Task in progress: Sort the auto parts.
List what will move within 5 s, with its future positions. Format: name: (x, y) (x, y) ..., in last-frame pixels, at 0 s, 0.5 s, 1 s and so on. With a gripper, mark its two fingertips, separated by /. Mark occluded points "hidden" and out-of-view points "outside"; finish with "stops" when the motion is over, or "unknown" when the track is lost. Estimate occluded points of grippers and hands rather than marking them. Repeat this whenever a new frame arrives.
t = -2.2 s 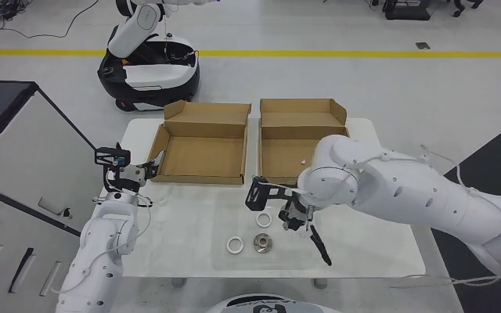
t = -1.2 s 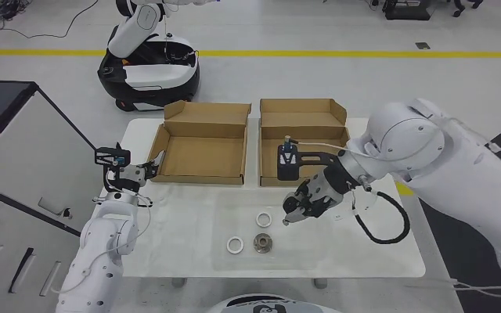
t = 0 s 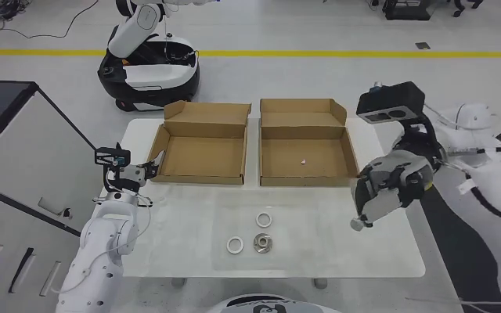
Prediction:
small silver bolt: (357, 225) (412, 230) (415, 212) (362, 195) (369, 179) (377, 167) (368, 163) (366, 165) (365, 167) (353, 152) (328, 117)
robot's right gripper: (354, 218)/(353, 218) (411, 225)/(409, 225) (420, 212)/(418, 212) (350, 190)/(349, 190) (353, 181)/(352, 182) (392, 160)/(390, 161) (325, 166)/(323, 167) (352, 168)/(350, 169) (358, 168)/(356, 169) (357, 168)/(356, 169) (325, 109)/(324, 110)

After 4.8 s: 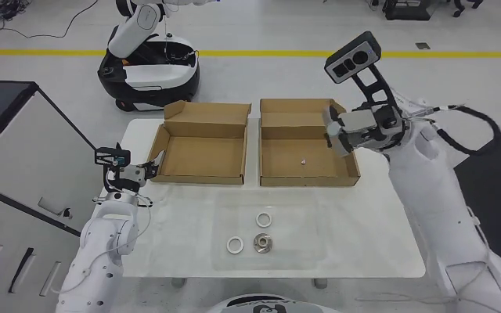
small silver bolt: (334, 128) (318, 100) (319, 100) (323, 105) hidden hidden hidden hidden hidden hidden (326, 160)
robot's right gripper: (333, 131)/(331, 132) (319, 103)/(319, 103) (322, 100)/(323, 100) (327, 105)/(327, 105) (333, 123)/(333, 122) (336, 142)/(337, 142) (335, 149)/(336, 149) (330, 153)/(330, 153) (327, 158)/(327, 158) (319, 164)/(334, 154) (309, 155)/(339, 137)

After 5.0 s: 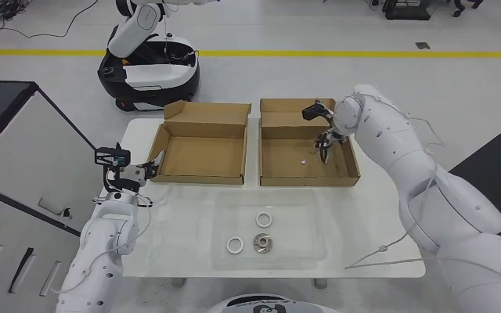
robot's left gripper: (116, 146)/(166, 153) (116, 146)/(166, 153) (116, 146)/(166, 153) (116, 146)/(166, 153) (116, 146)/(166, 153) (121, 135)/(172, 153) (130, 137)/(179, 158) (150, 123)/(195, 160) (190, 135)/(222, 185) (229, 153)/(250, 210) (246, 170)/(261, 229)
robot's right gripper: (309, 155)/(339, 137) (303, 134)/(326, 119) (316, 151)/(318, 141) (364, 143)/(331, 148) stops

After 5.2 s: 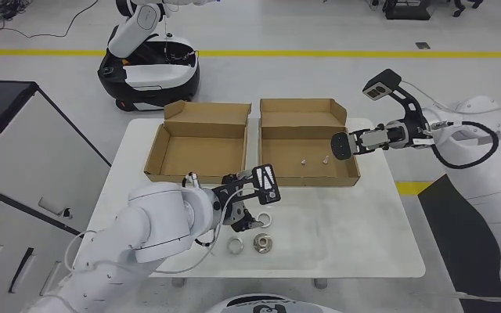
robot's left gripper: (246, 170)/(261, 229) (246, 170)/(261, 229) (252, 177)/(264, 232) (254, 177)/(265, 232) (255, 180)/(266, 234) (258, 197)/(266, 248) (261, 206)/(267, 257) (262, 220)/(265, 257) (262, 228)/(264, 253) (261, 233)/(262, 251) (259, 233)/(261, 246)

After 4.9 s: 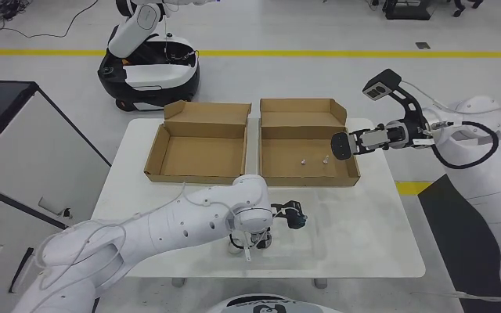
round metal flange: (262, 240) (262, 240) (262, 240) (262, 240) (261, 239) (265, 230) (270, 215) (265, 200) (251, 194) (240, 196) (226, 189)
robot's left gripper: (260, 232)/(261, 246) (259, 230)/(261, 250) (260, 230)/(262, 250) (260, 230)/(261, 249) (259, 235)/(260, 243) (263, 226)/(264, 234) (268, 209)/(269, 218) (264, 193)/(265, 204) (254, 190)/(254, 200) (240, 186)/(236, 199) (230, 181)/(224, 194)

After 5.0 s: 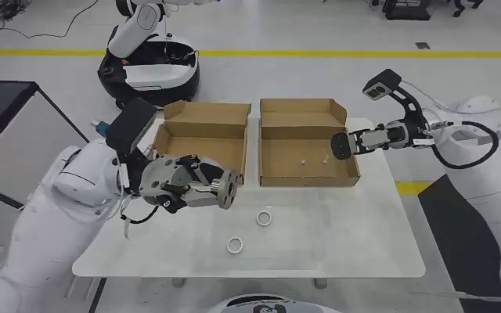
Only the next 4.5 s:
round metal flange: (226, 189) (194, 177) (133, 159) (121, 154) (144, 159) (120, 154) (102, 149) (144, 159) (121, 157) (114, 156)
robot's left gripper: (230, 181)/(224, 194) (209, 171)/(200, 184) (146, 151)/(127, 165) (117, 142)/(95, 157) (172, 158)/(158, 170) (129, 145)/(108, 159) (125, 141)/(104, 155) (169, 156)/(155, 169) (132, 148)/(111, 162) (130, 149)/(109, 163)

